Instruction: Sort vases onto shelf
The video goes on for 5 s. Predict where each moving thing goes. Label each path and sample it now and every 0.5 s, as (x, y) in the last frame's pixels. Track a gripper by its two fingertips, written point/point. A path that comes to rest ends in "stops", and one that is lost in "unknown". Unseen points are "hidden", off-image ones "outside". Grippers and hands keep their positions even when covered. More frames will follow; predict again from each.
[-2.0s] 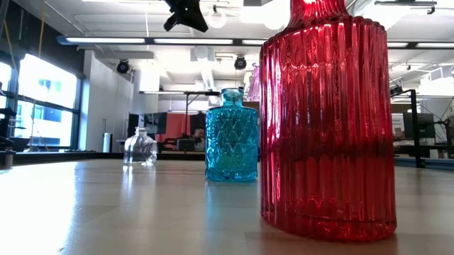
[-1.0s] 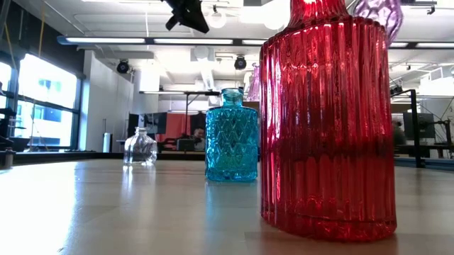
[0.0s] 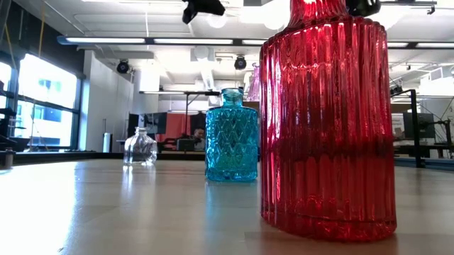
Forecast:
robot's left gripper: (223, 13)/(224, 12) outside outside outside outside outside (265, 16)/outside (292, 18)/outside (293, 16)/outside (296, 13)/outside (295, 15)/outside
robot's right gripper: (336, 33)/(336, 33) (331, 38)/(331, 38) (330, 40)/(330, 40) (331, 39)/(331, 39) (331, 39)/(331, 39) (330, 32)/(330, 32) (324, 19)/(324, 19) (321, 16)/(321, 16) (315, 14)/(315, 14) (308, 7)/(308, 7) (302, 4)/(302, 4)

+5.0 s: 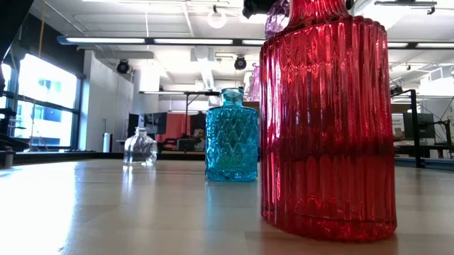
purple textured glass vase: (284, 23) (284, 23) (283, 23) (286, 23) (287, 23) (282, 28) (276, 33) (270, 38) (267, 52) (259, 61) (263, 65)
robot's left gripper: (295, 15)/outside (292, 18)/outside (295, 15)/outside (299, 7)/outside (300, 5)/outside (300, 4)/outside (295, 11)/(300, 2) (285, 27)/(289, 19) (276, 41)/(280, 35) (265, 52)/(270, 47) (271, 42)/(276, 37)
robot's right gripper: (302, 4)/(302, 4) (301, 5)/(301, 5) (302, 4)/(302, 4) (299, 5)/(299, 5) (299, 5)/(299, 5) (299, 3)/(300, 6) (296, 1)/(300, 13) outside/(304, 9) outside/(312, 6) (309, 2)/(312, 12) (310, 7)/(311, 16)

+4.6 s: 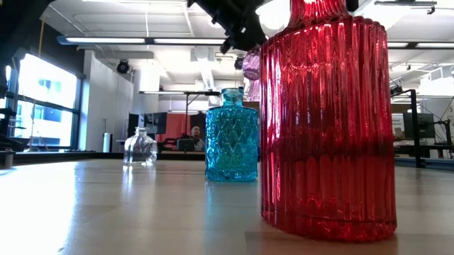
purple textured glass vase: (258, 62) (264, 66) (270, 69) (267, 76) (258, 83) (245, 60) (226, 49) (226, 52) (246, 45) (254, 56) (262, 67)
robot's left gripper: (265, 52)/(269, 47) (271, 42)/(275, 37) (273, 58)/(278, 53) (272, 64)/(276, 61) (267, 70)/(271, 67) (254, 47)/(258, 43) (235, 37)/(239, 33) (233, 41)/(237, 37) (252, 34)/(255, 28) (262, 48)/(266, 43) (268, 57)/(272, 53)
robot's right gripper: (309, 4)/(312, 13) (310, 8)/(311, 17) (310, 9)/(312, 18) (310, 9)/(312, 18) (313, 19)/(314, 25) (309, 17)/(311, 23) stops

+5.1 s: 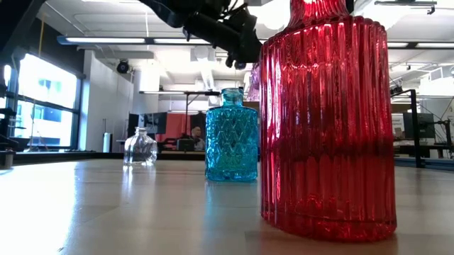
purple textured glass vase: (264, 69) (263, 81) (262, 85) stops
robot's left gripper: (269, 59)/(272, 55) (269, 69)/(273, 66) (267, 72)/(271, 69) (268, 72)/(271, 70) (266, 74)/(269, 72) (268, 79)/(271, 76) (266, 81)/(271, 76) (264, 84)/(270, 77) (263, 78)/(270, 71) (263, 73)/(269, 65) (260, 61)/(266, 53)

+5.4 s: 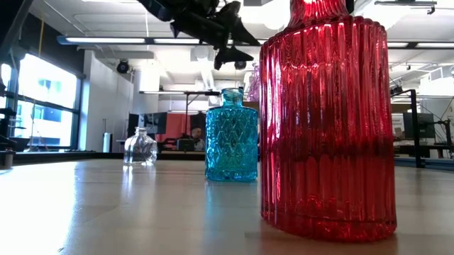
robot's left gripper: (254, 58)/(259, 44) (229, 61)/(235, 43) (176, 54)/(184, 38) (110, 6)/outside (134, 23)/(137, 10) (151, 52)/(158, 46) (154, 78)/(163, 75) (149, 100)/(159, 99) (137, 99)/(148, 96) (111, 88)/(119, 86) (112, 104)/(121, 101)

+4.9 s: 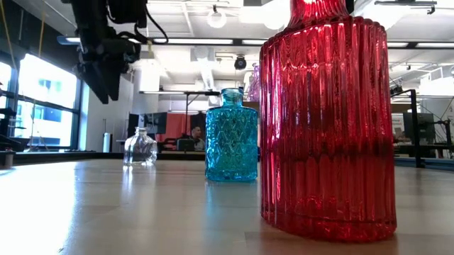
small clear glass vase: (140, 148) (140, 148) (140, 148) (141, 148) (141, 148) (141, 148) (139, 144) (136, 137) (135, 119) (142, 94) (153, 70)
robot's left gripper: (108, 102)/(116, 99) (132, 113)/(141, 110) (142, 121)/(151, 117) (136, 124)/(145, 122) (138, 128)/(147, 126) (139, 130)/(145, 129) (141, 130)/(144, 129) (137, 120)/(139, 119) (134, 101)/(135, 98) (137, 81)/(139, 78) (151, 51)/(154, 46)

